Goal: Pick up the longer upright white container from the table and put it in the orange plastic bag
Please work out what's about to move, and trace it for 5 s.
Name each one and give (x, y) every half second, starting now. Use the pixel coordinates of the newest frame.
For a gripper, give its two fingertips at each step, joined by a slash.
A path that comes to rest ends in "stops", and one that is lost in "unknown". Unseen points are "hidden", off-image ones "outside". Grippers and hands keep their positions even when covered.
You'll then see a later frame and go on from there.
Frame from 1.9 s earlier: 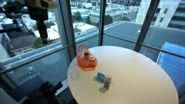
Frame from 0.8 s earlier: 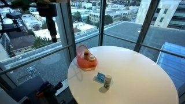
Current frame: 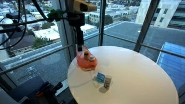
tall white container: (108, 82) (108, 82) (108, 82) (108, 82) (108, 82) (108, 82) (108, 82) (108, 82) (108, 82) (108, 81) (106, 71)
gripper: (80, 51)/(77, 44) (89, 62)/(86, 53) (92, 63)/(89, 55) (92, 63)/(89, 55) (96, 68)/(93, 59) (102, 75)/(99, 66) (107, 82)/(105, 71) (109, 83)/(107, 73) (109, 83)/(107, 76) (109, 81)/(108, 77) (107, 70)/(107, 67)

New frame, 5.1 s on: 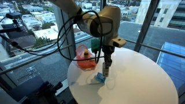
tall white container: (106, 70) (99, 63) (92, 56) (88, 54) (87, 54) (87, 54) (87, 52) (88, 50) (88, 49) (87, 51) (87, 53)
gripper: (106, 69)/(106, 66) (99, 60)/(98, 57) (92, 53)/(90, 51) (88, 52)/(86, 50) (88, 52)/(86, 50) (88, 52)/(86, 50) (88, 49)/(85, 48) (90, 49)/(87, 48) (89, 48)/(87, 47) (88, 49)/(86, 48) (89, 52)/(86, 51)

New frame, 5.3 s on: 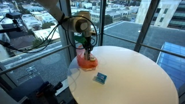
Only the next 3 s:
gripper: (89, 54)/(87, 53) (90, 56)/(87, 54) (90, 56)/(87, 54) (92, 55)/(86, 51) (90, 52)/(84, 49) (87, 52)/(81, 49) (83, 52)/(77, 48)

